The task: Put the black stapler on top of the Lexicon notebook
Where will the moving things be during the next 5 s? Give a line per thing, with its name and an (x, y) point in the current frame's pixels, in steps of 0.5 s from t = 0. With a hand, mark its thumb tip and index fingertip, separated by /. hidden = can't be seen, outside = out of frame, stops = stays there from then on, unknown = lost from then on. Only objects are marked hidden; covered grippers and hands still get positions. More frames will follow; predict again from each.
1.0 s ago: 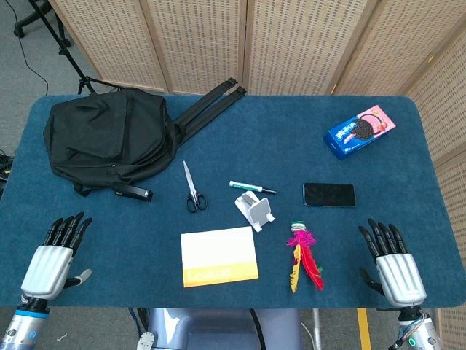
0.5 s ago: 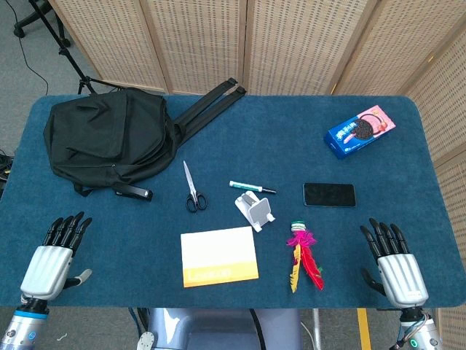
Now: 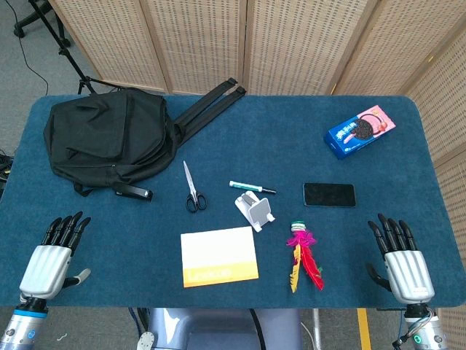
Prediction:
black stapler: (133, 192) (133, 192) (133, 192) (133, 192) (133, 192) (133, 192) (133, 192) (130, 196) (132, 194) (142, 191) (161, 198)
left robot hand: (89, 270)/(90, 218) (92, 266)/(95, 214) (97, 251)/(104, 200) (102, 232)/(111, 184) (115, 219)/(122, 177) (119, 212)/(125, 177) (129, 211)/(135, 182) (129, 207)/(132, 183) (130, 202)/(134, 182) (138, 200)/(143, 181) (156, 207)/(163, 187)
right robot hand: (368, 264)/(368, 222) (378, 260)/(383, 216) (380, 259)/(386, 215) (377, 260)/(381, 217) stops

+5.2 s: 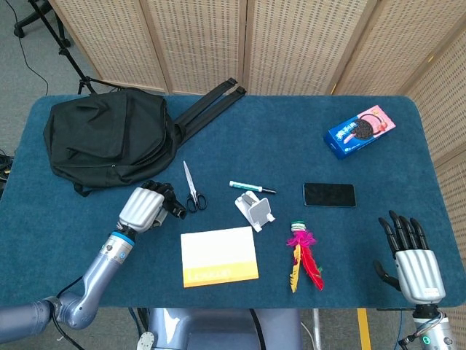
black stapler: (170, 203) (194, 221) (208, 237) (215, 242) (218, 250) (214, 253) stops
left robot hand: (165, 212)/(173, 191) (187, 229)/(196, 208) (200, 243)/(213, 225) (206, 248)/(220, 231) (210, 256)/(225, 241) (206, 258)/(222, 244) (205, 258)/(221, 243) (205, 256)/(222, 238) (194, 241)/(211, 218) (160, 224)/(175, 195) (117, 226)/(129, 193)

